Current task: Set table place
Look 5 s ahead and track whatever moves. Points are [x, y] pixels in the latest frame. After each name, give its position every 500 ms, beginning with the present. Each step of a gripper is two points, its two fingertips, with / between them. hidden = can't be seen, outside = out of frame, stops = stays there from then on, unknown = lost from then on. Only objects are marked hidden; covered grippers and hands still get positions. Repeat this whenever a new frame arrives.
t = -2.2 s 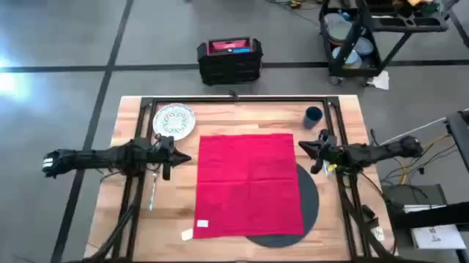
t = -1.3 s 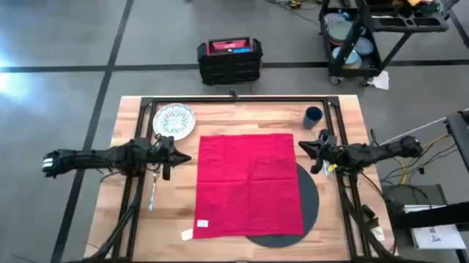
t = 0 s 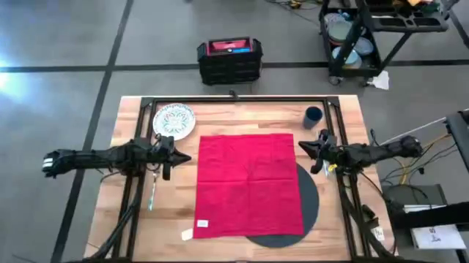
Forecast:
left gripper: [191, 157]/[191, 159] [191, 157]/[191, 159] [191, 157]/[191, 159] [191, 157]/[191, 159] [191, 157]/[191, 159] [191, 156]/[191, 159] [191, 152]/[191, 154] [191, 148]/[191, 151] [184, 130]/[184, 133] [182, 111]/[181, 113] [201, 106]/[198, 108]
right gripper: [298, 142]/[298, 145] [298, 142]/[298, 145] [298, 142]/[298, 145] [298, 142]/[298, 145] [298, 142]/[298, 145] [298, 142]/[298, 145] [298, 142]/[298, 145] [298, 142]/[298, 145] [307, 127]/[307, 129] [313, 110]/[313, 112] [298, 107]/[299, 109]

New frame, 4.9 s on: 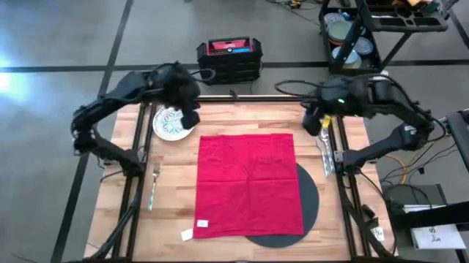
left gripper: [199, 104]/[197, 107] [209, 112]/[202, 115] [211, 127]/[201, 132] [210, 131]/[199, 137] [210, 132]/[199, 137] [210, 134]/[200, 139] [208, 136]/[201, 140] [207, 138]/[203, 140] stops
right gripper: [301, 104]/[301, 106] [286, 119]/[292, 123] [280, 130]/[290, 135] [280, 129]/[291, 135] [280, 130]/[290, 136] [279, 131]/[289, 137] [279, 131]/[289, 137] [280, 132]/[290, 137] [282, 133]/[292, 139] stops

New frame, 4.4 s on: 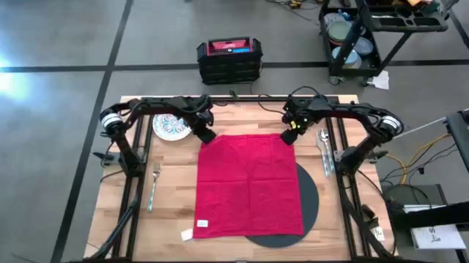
red cloth napkin: [248, 186] [248, 186] [248, 186] [248, 186] [248, 185] [248, 185] [248, 185] [248, 186] [248, 190] [248, 193] [248, 198]
left gripper: [205, 139]/[204, 140] [205, 139]/[204, 140] [205, 139]/[204, 140] [205, 139]/[204, 140] [205, 137]/[203, 139] [204, 138]/[202, 139] [202, 140]/[201, 141] [204, 144]/[202, 145] [204, 152]/[202, 153] [203, 159]/[202, 160] [202, 168]/[201, 170]
right gripper: [284, 134]/[293, 140] [285, 135]/[293, 139] [287, 135]/[292, 139] [287, 136]/[290, 138] [289, 134]/[290, 135] [291, 133]/[292, 135] [292, 134]/[294, 136] [294, 140]/[295, 141] [295, 150]/[296, 151] [298, 155]/[299, 156] [301, 163]/[302, 165]

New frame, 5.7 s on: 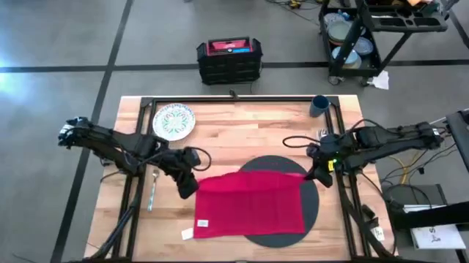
left gripper: [199, 183]/[197, 184] [198, 194]/[196, 196] [199, 205]/[198, 206] [200, 215]/[199, 216] [202, 217]/[199, 219] [203, 215]/[198, 217] [205, 212]/[197, 215] [212, 188]/[202, 191] [204, 187]/[199, 191] [202, 188]/[199, 191] [200, 189]/[198, 192]
right gripper: [304, 178]/[305, 179] [306, 190]/[306, 191] [305, 199]/[306, 201] [304, 208]/[305, 210] [302, 211]/[304, 213] [298, 210]/[303, 214] [294, 209]/[302, 214] [282, 182]/[287, 189] [286, 188]/[291, 196] [286, 192]/[290, 197] [285, 193]/[288, 197]

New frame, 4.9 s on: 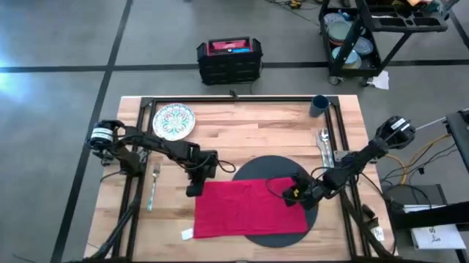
red cloth napkin: [249, 207] [249, 206] [250, 204] [250, 202] [251, 199] [251, 198] [251, 197] [251, 197] [251, 197] [249, 199] [247, 204]
round dark grey placemat: [273, 201] [271, 197] [270, 192] [270, 187] [269, 182] [269, 180] [268, 180] [268, 180] [267, 180] [266, 181] [264, 183]
left gripper: [200, 188]/[198, 192] [199, 190]/[197, 193] [199, 192]/[198, 194] [200, 193]/[199, 195] [203, 192]/[202, 196] [211, 184]/[208, 189] [220, 171]/[217, 177] [229, 157]/[226, 164] [232, 154]/[229, 160] [229, 160]/[227, 163] [225, 163]/[223, 166]
right gripper: [286, 194]/[289, 198] [284, 188]/[286, 191] [282, 182]/[283, 184] [280, 177]/[282, 179] [279, 171]/[280, 173] [279, 173]/[280, 175] [280, 181]/[282, 183] [282, 189]/[283, 191] [282, 192]/[284, 195] [283, 191]/[285, 194] [283, 185]/[285, 187]

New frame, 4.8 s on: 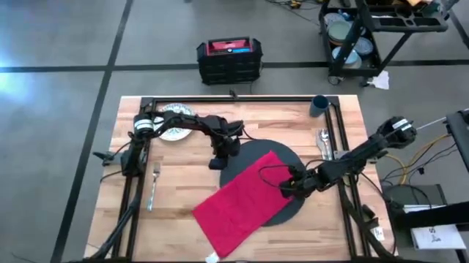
red cloth napkin: [246, 203] [249, 204] [251, 205] [250, 203] [250, 202] [258, 199] [272, 194] [272, 194] [272, 194] [271, 193] [261, 195]
round dark grey placemat: [263, 183] [264, 184] [264, 183] [261, 180] [258, 178] [267, 175] [284, 173] [284, 173] [284, 173] [281, 172] [268, 171]
left gripper: [224, 163]/[223, 165] [226, 164]/[224, 166] [226, 164]/[224, 166] [224, 162]/[223, 164] [223, 159]/[221, 162] [225, 153]/[223, 157] [231, 145]/[226, 150] [241, 146]/[237, 153] [246, 149]/[242, 155] [242, 154]/[241, 157] [231, 157]/[229, 159]
right gripper: [284, 189]/[286, 191] [282, 179]/[284, 181] [280, 173]/[282, 175] [278, 174]/[280, 176] [277, 175]/[278, 177] [275, 176]/[277, 178] [274, 178]/[276, 180] [281, 188]/[282, 190] [284, 191]/[285, 194] stops

